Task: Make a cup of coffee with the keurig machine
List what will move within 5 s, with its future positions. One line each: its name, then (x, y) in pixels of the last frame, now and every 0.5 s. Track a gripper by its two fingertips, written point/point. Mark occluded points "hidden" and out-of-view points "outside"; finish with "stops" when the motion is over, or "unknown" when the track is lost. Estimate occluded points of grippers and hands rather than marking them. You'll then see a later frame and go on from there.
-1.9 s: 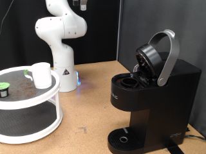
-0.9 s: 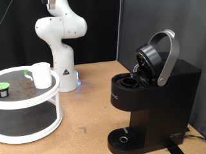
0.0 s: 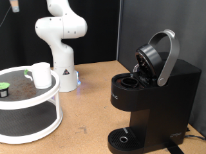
robot gripper: (16, 11)/(9, 7) (22, 13)/(10, 9) (23, 18)/(4, 16) (16, 24)/(0, 22) (8, 46)/(0, 39) (6, 52)/(0, 45) (9, 67)/(0, 60) (9, 72)/(0, 66) (8, 78)/(0, 72) (10, 84)/(0, 78) (10, 89)/(0, 84)

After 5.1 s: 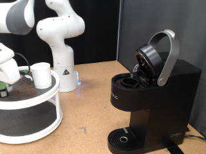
green-topped coffee pod: (4, 90) (3, 90) (2, 83) (1, 77) (11, 76) (24, 69) (42, 59) (55, 51) (72, 44) (93, 37) (102, 35)
robot gripper: (10, 90)/(0, 85) (8, 92)/(0, 88) (6, 85)/(0, 82) (5, 78)/(0, 75) (14, 76)/(7, 74) (26, 69)/(21, 67) (42, 60)/(41, 58) (54, 53)/(54, 51) (71, 45)/(70, 44) (95, 39)/(91, 38) (105, 37)/(100, 36)

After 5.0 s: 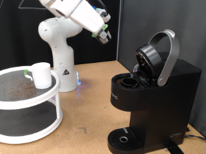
green-topped coffee pod: (102, 35) (106, 40) (116, 50) (123, 61) (125, 68) (127, 76) (128, 79) (129, 81) (129, 82) stops
robot gripper: (105, 37)/(100, 36) (108, 43)/(104, 41) (119, 53)/(114, 50) (126, 64)/(121, 61) (127, 72)/(123, 68) (129, 80)/(126, 75) (131, 83)/(127, 77) (134, 84)/(127, 76) (133, 81)/(125, 72) (130, 75)/(121, 67) (124, 72)/(116, 64)

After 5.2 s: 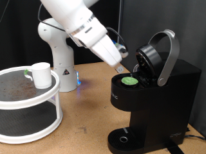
robot gripper: (121, 71)/(114, 63) (116, 45)/(106, 42) (116, 34)/(104, 32) (135, 22)/(121, 22) (146, 19)/(131, 19) (154, 19)/(138, 19) (164, 19)/(147, 20) (177, 22)/(161, 21) (190, 24)/(175, 23) (190, 27)/(178, 26) (186, 30)/(180, 29)

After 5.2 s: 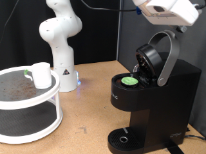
black keurig lid with silver handle: (157, 58) (152, 59) (145, 62) (140, 69) (139, 73) (138, 76) stops
robot gripper: (184, 31)/(180, 30) (169, 34)/(166, 34) (152, 40)/(149, 39) (132, 52)/(130, 51) (114, 68)/(112, 66) (108, 77)/(106, 75) (105, 74)/(103, 72) (98, 67)/(96, 66) (89, 61)/(87, 59) (77, 54)/(75, 52) (64, 46)/(62, 44)

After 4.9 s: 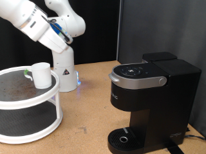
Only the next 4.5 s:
robot gripper: (67, 48)/(66, 47) (50, 36)/(48, 32) (36, 30)/(34, 27) (31, 30)/(30, 28) (24, 39)/(25, 36) (21, 54)/(24, 50) (21, 65)/(25, 59) (20, 75)/(27, 65) (21, 76)/(28, 67) (23, 76)/(29, 67)

